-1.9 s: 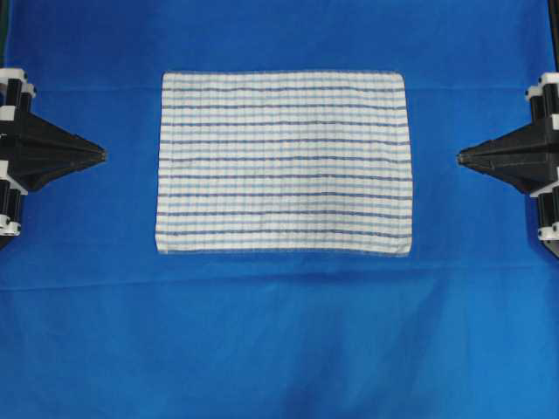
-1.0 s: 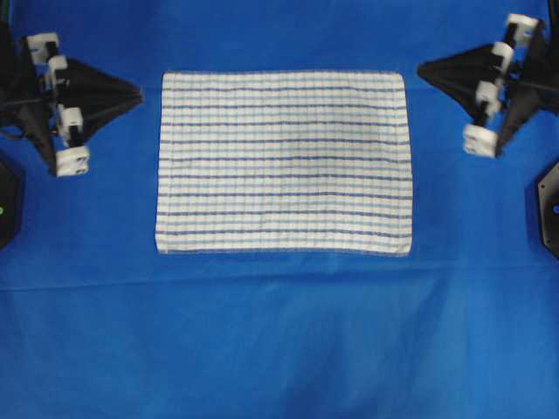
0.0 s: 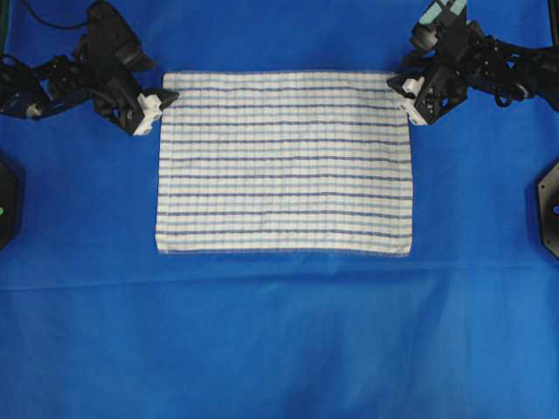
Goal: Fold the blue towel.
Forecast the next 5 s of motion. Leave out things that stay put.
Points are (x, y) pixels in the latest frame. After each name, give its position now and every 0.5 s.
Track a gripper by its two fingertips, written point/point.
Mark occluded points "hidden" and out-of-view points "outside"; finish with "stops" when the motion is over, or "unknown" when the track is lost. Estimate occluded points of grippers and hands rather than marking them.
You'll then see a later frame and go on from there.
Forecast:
blue-striped white towel: (284, 163) (285, 161) (285, 157) (285, 159) (284, 174) (283, 196) (283, 204) stops
robot's left gripper: (157, 58)/(183, 94) (167, 75)/(170, 79) (168, 66)/(171, 70) (170, 62)/(172, 65) (172, 120)/(174, 124) (151, 179)/(152, 183) (156, 210)/(155, 214) (158, 192)/(158, 232) (154, 158)/(157, 202) (161, 149)/(167, 190) (165, 149)/(174, 186)
robot's right gripper: (386, 90)/(411, 56) (395, 76)/(404, 65) (396, 73)/(405, 61) (401, 71)/(409, 59) (402, 132)/(409, 119) (412, 204)/(415, 190) (414, 223)/(416, 209) (404, 228)/(407, 212) (400, 217)/(410, 169) (400, 188)/(415, 142) (397, 185)/(415, 144)

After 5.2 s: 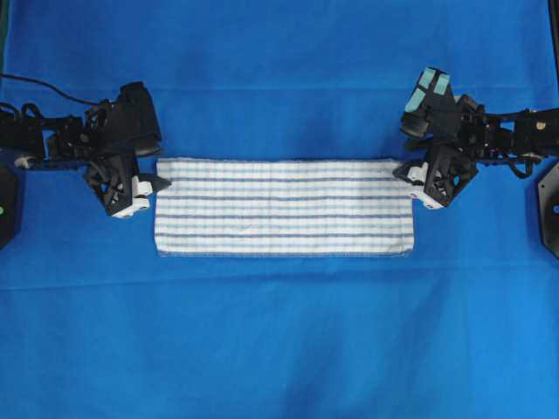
blue-striped white towel: (284, 208) (285, 206) (280, 193) (290, 171) (298, 164) (328, 143) (358, 142) (383, 148) (352, 156) (326, 162) (319, 163)
robot's left gripper: (165, 149)/(174, 185) (167, 163)/(168, 168) (161, 156)/(162, 161) (161, 164)/(162, 170) (183, 187)/(183, 194) (287, 240)/(286, 247) (376, 265)/(376, 272) (415, 267)/(415, 275) (366, 267)/(365, 274) (315, 269)/(315, 275) (306, 252)/(305, 288)
robot's right gripper: (395, 182)/(412, 142) (400, 169)/(405, 156) (405, 151)/(411, 137) (417, 148)/(422, 133) (409, 120)/(415, 105) (383, 44)/(392, 31) (357, 4)/outside (370, 8)/outside (335, 32)/(343, 18) (298, 33)/(305, 19) (298, 41)/(313, 13)

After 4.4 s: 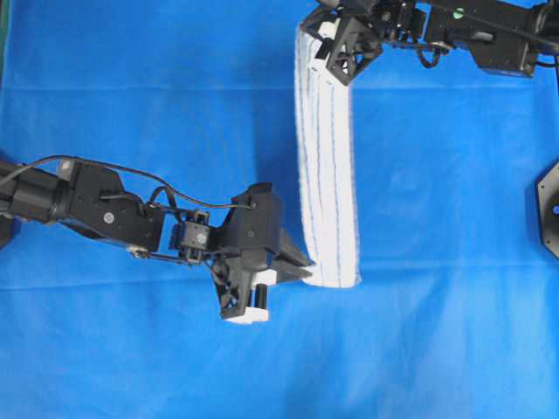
blue-striped white towel: (328, 161) (320, 163) (313, 164) (306, 166) (306, 166) (306, 166) (306, 166) (306, 166) (306, 165) (307, 171) (307, 182)
robot's left gripper: (317, 269)/(317, 275) (311, 261)/(310, 280) (253, 237)/(249, 284) (211, 160)/(214, 206) (201, 101)/(210, 145) (235, 44)/(251, 85) (265, 16)/(284, 51) (269, 27)/(285, 57) (275, 43)/(277, 47) (280, 26)/(282, 31) (277, 47)/(279, 52)
robot's right gripper: (300, 32)/(307, 18) (300, 34)/(308, 19) (309, 46)/(334, 3) (367, 88)/(388, 43) (380, 140)/(395, 90) (362, 71)/(385, 28) (333, 65)/(355, 28) (337, 66)/(358, 31) (343, 55)/(351, 43) (343, 42)/(351, 29) (346, 63)/(354, 49)

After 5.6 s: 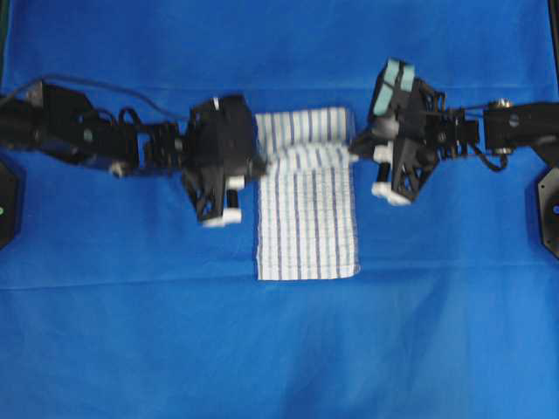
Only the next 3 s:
blue-striped white towel: (307, 196) (307, 205) (307, 214) stops
robot's left gripper: (274, 168)/(275, 174) (267, 233)/(268, 239) (266, 260)/(266, 266) (263, 251)/(262, 275) (241, 216)/(239, 262) (183, 165)/(179, 216) (95, 130)/(95, 180)
robot's right gripper: (352, 157)/(356, 141) (358, 224)/(361, 207) (362, 253)/(363, 236) (356, 269)/(359, 234) (361, 253)/(367, 197) (418, 223)/(421, 160) (472, 200)/(474, 142)

